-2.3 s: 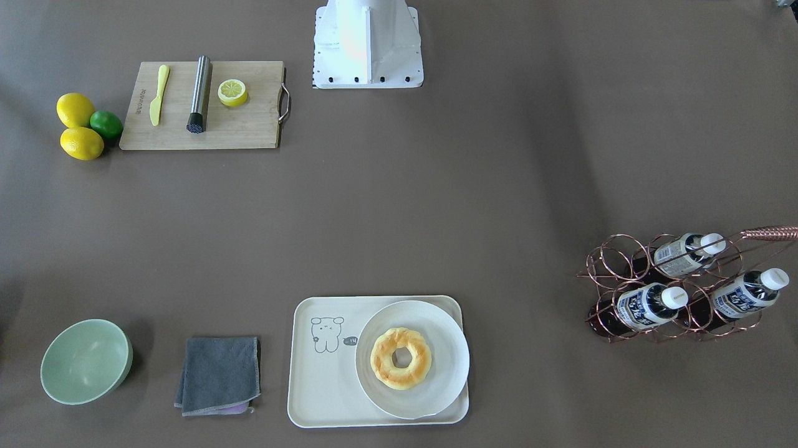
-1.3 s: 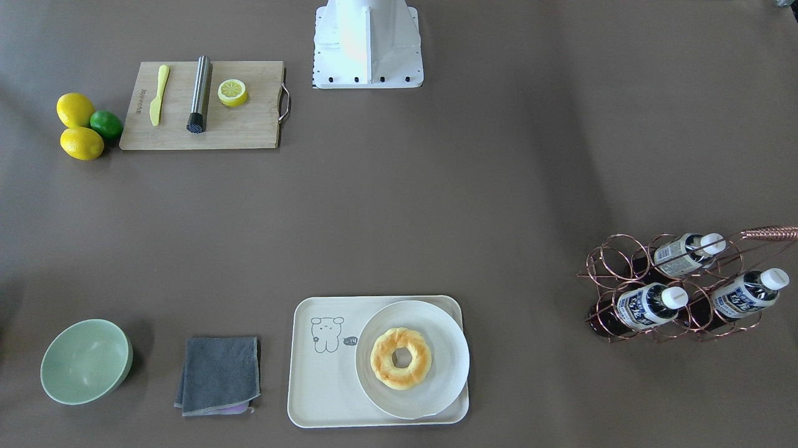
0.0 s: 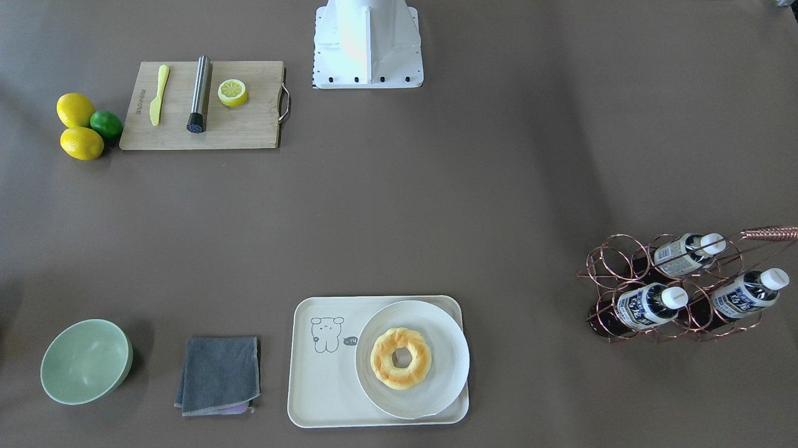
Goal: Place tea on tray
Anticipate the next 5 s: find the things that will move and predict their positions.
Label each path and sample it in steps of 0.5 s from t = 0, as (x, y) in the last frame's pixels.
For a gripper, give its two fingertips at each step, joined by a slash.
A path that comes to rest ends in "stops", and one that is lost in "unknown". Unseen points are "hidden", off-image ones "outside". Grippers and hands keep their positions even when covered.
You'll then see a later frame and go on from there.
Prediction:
robot's left gripper: outside outside outside outside outside/(783, 152) (787, 196)/(737, 190) (760, 214)/(710, 209) (746, 230)/(697, 225) (737, 248)/(695, 244) (732, 250)/(698, 247) (726, 248)/(707, 246)

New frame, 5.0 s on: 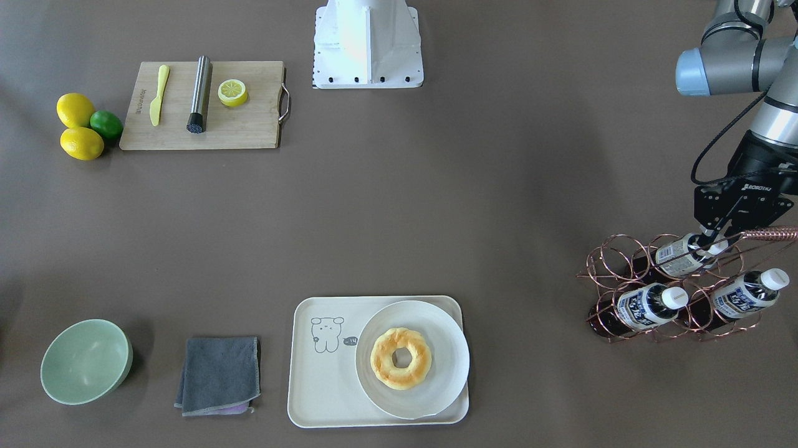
tea bottle with white cap: (677, 256) (695, 241) (657, 216) (590, 185) (523, 155) (456, 150) (389, 157) (373, 160) (370, 165) (368, 169) (364, 174)
robot's left gripper: (726, 248)/(707, 247) (751, 221)/(729, 220) (787, 189)/(764, 188) (752, 142)/(729, 140) (598, 121)/(575, 120) (461, 116)/(440, 117) (396, 131)/(377, 131) (385, 137)/(367, 137) (382, 143)/(364, 143) (381, 149)/(363, 149) (383, 152)/(359, 152)

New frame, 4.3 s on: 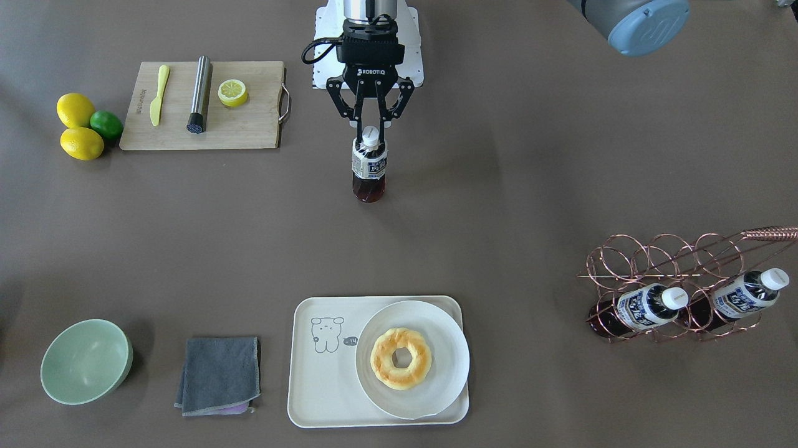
robot's left gripper: (380, 147)/(363, 147) (380, 151)/(362, 151) (390, 152)/(353, 151) (406, 148)/(355, 144) (485, 167)/(430, 161) (574, 192)/(521, 182) (627, 189)/(576, 176) (647, 177)/(596, 163) (665, 167)/(614, 153) stops
robot's right gripper: outside outside outside outside (69, 156)/(20, 175) (236, 135)/(190, 156) (352, 113)/(305, 132) (379, 110)/(334, 128) (381, 133)/(340, 150) (378, 144)/(340, 158) (375, 147)/(343, 159)

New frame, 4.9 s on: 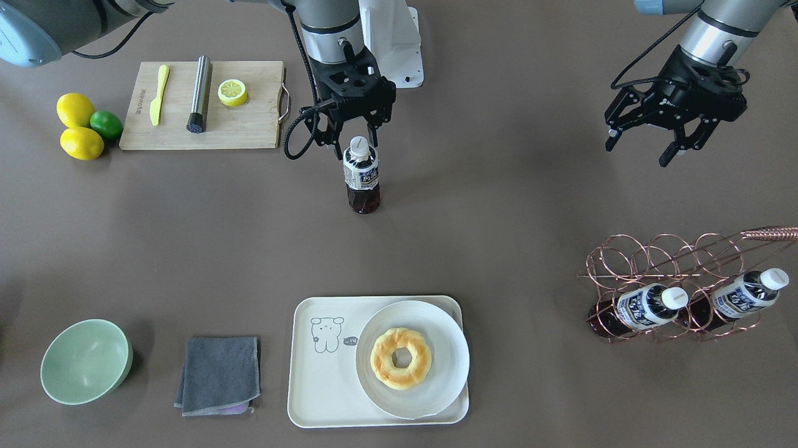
tea bottle with white cap: (362, 177) (362, 178) (362, 178) (361, 179) (355, 186) (335, 230) (320, 301) (315, 340) stops
robot's left gripper: (660, 165)/(609, 150) (659, 165)/(608, 150) (659, 164)/(609, 150) (661, 164)/(611, 150) (701, 138)/(650, 123) (776, 112)/(725, 96) outside/(747, 87) outside/(750, 86) outside/(751, 87) outside/(751, 88) outside/(754, 96)
robot's right gripper: (376, 146)/(341, 159) (375, 147)/(344, 158) (374, 146)/(348, 156) (369, 149)/(353, 156) (350, 165)/(332, 172) (327, 232)/(306, 239) (321, 304)/(299, 310) (316, 319)/(294, 325) (315, 320)/(293, 326) (318, 319)/(295, 325) (331, 302)/(269, 321)

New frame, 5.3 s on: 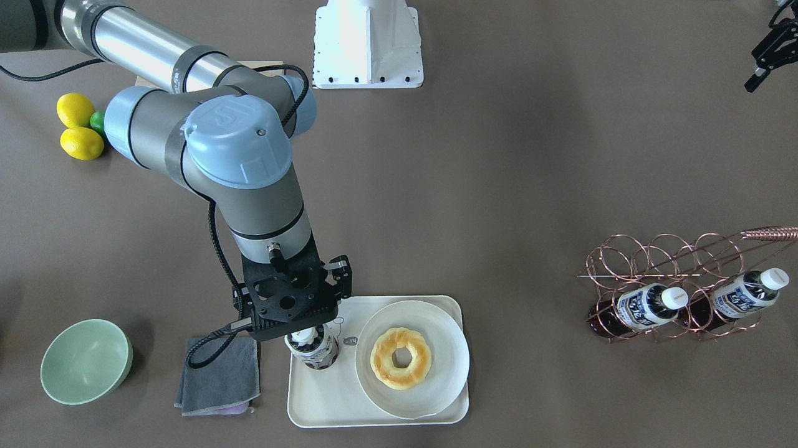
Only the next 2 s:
robot's left gripper: outside/(758, 103) outside/(767, 106) outside/(788, 101) outside outside
robot's right gripper: (286, 288)/(223, 310) (118, 245)/(55, 270) (22, 194)/outside outside outside

